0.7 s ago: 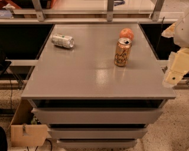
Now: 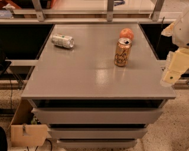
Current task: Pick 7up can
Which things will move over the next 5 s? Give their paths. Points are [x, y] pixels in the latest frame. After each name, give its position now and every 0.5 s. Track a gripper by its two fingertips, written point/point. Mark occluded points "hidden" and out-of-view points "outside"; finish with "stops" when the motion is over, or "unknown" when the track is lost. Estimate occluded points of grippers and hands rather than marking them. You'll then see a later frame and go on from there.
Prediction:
robot gripper: [165, 85]/[162, 34] [149, 74]/[145, 26] [132, 64]/[128, 19] [118, 57]/[115, 15] [107, 58]/[108, 18] [97, 57]/[98, 18] [87, 55]/[89, 18] [79, 54]/[81, 18] [73, 54]/[74, 20] [66, 54]/[66, 23] [62, 54]/[62, 24]

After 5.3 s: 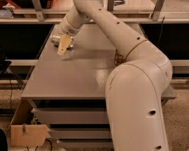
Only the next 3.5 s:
silver 7up can: [63, 41] [63, 41] [62, 44] [62, 43] [62, 43] [61, 37] [60, 34] [60, 32]
robot gripper: [60, 54]/[61, 25] [59, 54]/[61, 28] [58, 51]/[59, 38] [58, 50]/[59, 38] [58, 50]/[59, 37] [57, 45]/[58, 32] [56, 41]/[57, 29] [56, 40]/[57, 27]

